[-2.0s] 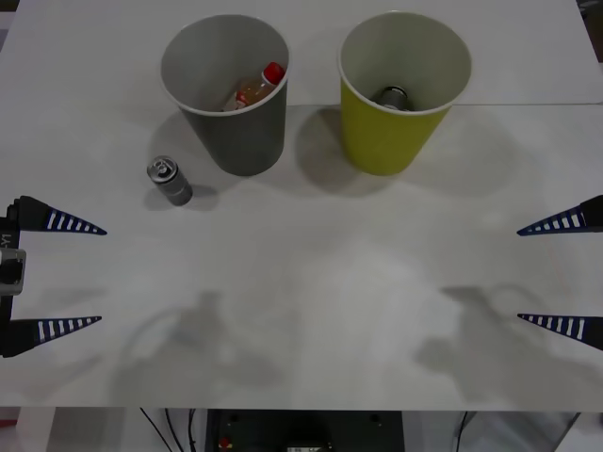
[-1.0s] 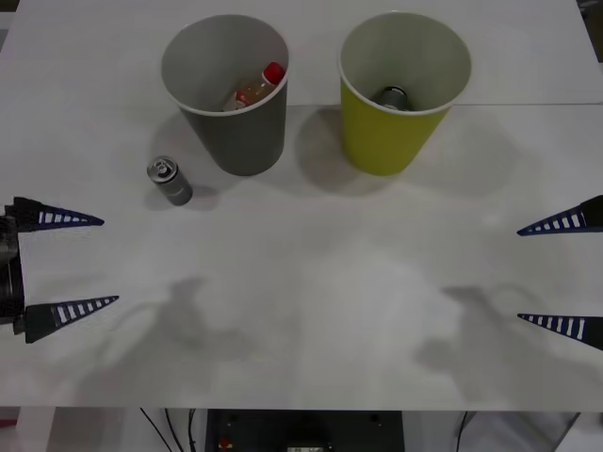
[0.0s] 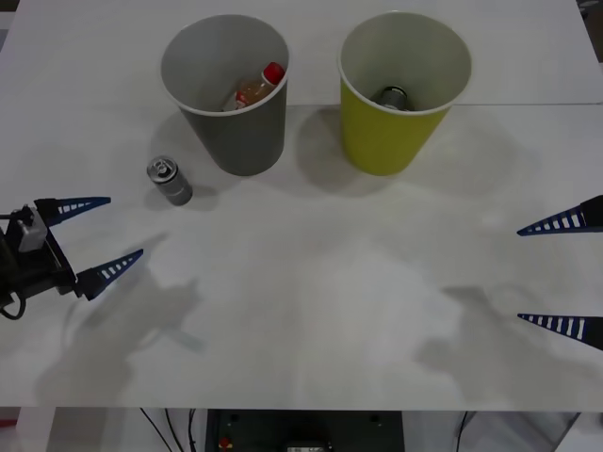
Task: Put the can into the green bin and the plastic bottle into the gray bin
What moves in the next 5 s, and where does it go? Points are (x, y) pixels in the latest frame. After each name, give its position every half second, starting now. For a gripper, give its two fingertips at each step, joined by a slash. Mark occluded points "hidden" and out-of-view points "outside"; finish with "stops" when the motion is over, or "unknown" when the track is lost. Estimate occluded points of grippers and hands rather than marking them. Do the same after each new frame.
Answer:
black and silver drink can: (170, 181) (170, 181) (170, 181) (170, 181) (170, 181) (170, 181) (171, 182) (176, 183) (168, 188) (144, 202) (148, 186)
robot's left gripper: (139, 251)/(108, 204) (156, 237)/(121, 199) (159, 223)/(123, 190) (173, 213)/(135, 184) (186, 199)/(147, 173) (200, 189)/(160, 164) (204, 186)/(169, 163) (191, 177)/(186, 174) (181, 183)/(178, 181) (161, 199)/(159, 197) (129, 197)/(127, 195)

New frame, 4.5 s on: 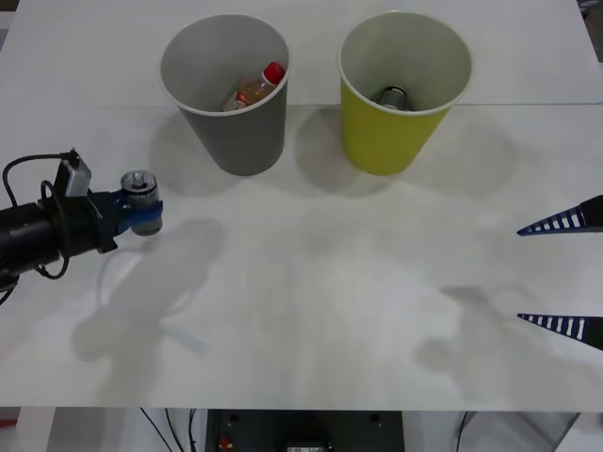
black and silver drink can: (142, 202) (148, 185) (154, 168) (177, 139) (242, 46) (305, 14) (369, 1) (410, 9) (419, 32) (419, 54) (416, 76)
robot's left gripper: (159, 200)/(157, 197) (127, 197)/(125, 194) (140, 195)/(137, 191) (186, 149)/(184, 145) (252, 56)/(249, 52) (310, 23)/(307, 19) outside outside (447, 10)/outside (455, 12)/outside (370, 4)/outside

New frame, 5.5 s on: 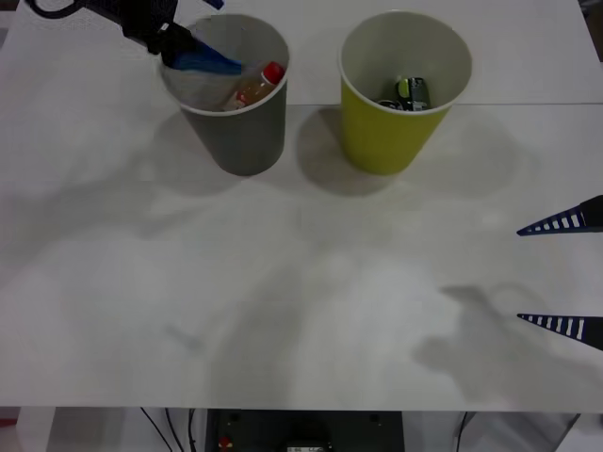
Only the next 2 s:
robot's left gripper: (237, 63)/(218, 2) (147, 152)/(139, 83) (96, 224)/(89, 151) (73, 274)/(74, 199) (66, 294)/(70, 218)

